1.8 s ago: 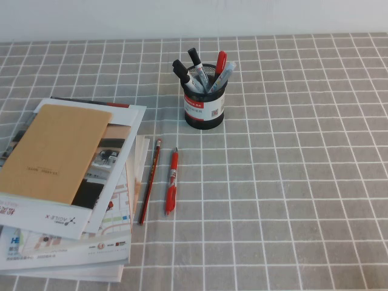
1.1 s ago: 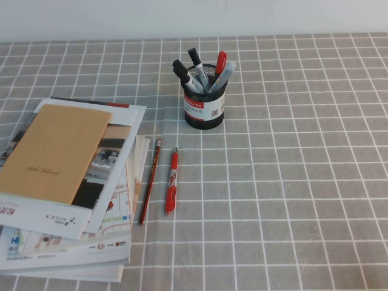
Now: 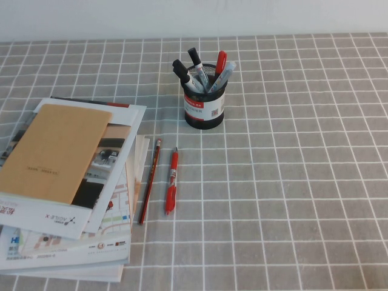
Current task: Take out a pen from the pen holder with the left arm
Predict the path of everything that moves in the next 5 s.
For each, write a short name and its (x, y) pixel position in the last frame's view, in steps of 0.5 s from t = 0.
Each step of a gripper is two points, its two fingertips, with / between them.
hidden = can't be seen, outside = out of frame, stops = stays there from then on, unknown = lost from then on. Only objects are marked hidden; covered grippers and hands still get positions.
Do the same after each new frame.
white marker with black cap: (193, 84) (193, 84) (193, 84) (193, 84) (193, 84) (193, 84) (195, 83) (195, 79) (193, 53) (185, 67) (177, 124)
black robot gripper: outside (53, 132)/(53, 102) (103, 115)/(104, 90) (154, 97)/(155, 79) (186, 81)/(188, 68) (189, 76)/(189, 64) (190, 74)/(189, 64) (191, 68)/(190, 60) (188, 43)/(185, 34) (178, 50)/(179, 43) (171, 94)/(178, 91)

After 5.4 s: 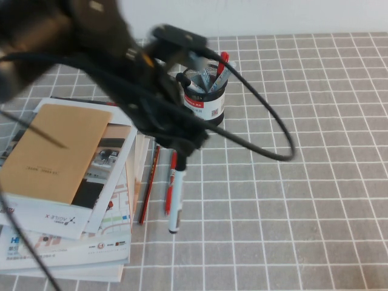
white marker with black cap: (178, 191) (179, 189) (180, 187) (182, 184) (183, 182) (185, 182) (190, 183) stops
black robot gripper: (179, 155)/(187, 155) (181, 155)/(190, 155) (184, 154)/(193, 155) (184, 153)/(193, 154) (181, 151)/(192, 152) (177, 144)/(190, 144) (169, 137)/(182, 136) (152, 172)/(164, 169) (138, 217)/(150, 212) (120, 217)/(134, 210) (34, 237)/(44, 233)

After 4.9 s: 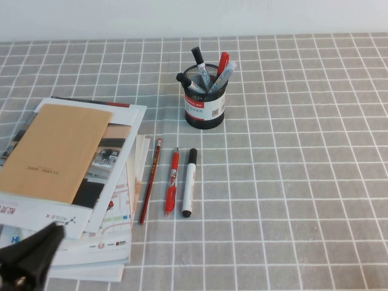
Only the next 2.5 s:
black robot gripper: (52, 233)/(62, 228) (0, 246)/(7, 242) outside outside outside outside

